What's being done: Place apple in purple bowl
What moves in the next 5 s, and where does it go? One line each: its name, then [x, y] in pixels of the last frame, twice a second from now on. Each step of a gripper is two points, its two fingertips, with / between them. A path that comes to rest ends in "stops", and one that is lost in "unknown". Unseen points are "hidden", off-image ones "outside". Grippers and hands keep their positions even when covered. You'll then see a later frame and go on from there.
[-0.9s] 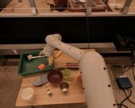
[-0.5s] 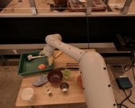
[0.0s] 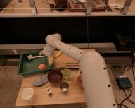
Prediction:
orange-red apple: [42, 67] [42, 67] [42, 67] [42, 67] [42, 67] [42, 67] [42, 67] [42, 67] [41, 67] [41, 65] [43, 63]
robot's right gripper: [49, 64]/[40, 55] [49, 64]/[40, 55] [49, 64]/[40, 55] [48, 62]/[35, 57] [47, 61]/[34, 62] [48, 62]/[34, 64] [48, 65]/[34, 67] [46, 67]/[37, 69] [42, 67]/[39, 67] [40, 63]/[37, 63] [43, 62]/[40, 62]

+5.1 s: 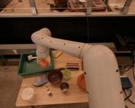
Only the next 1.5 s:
orange-red apple: [43, 63] [54, 74] [58, 76] [53, 73]
robot's right gripper: [44, 63]/[41, 63] [55, 74]/[52, 73] [61, 77]/[51, 74] [59, 74]/[45, 71]

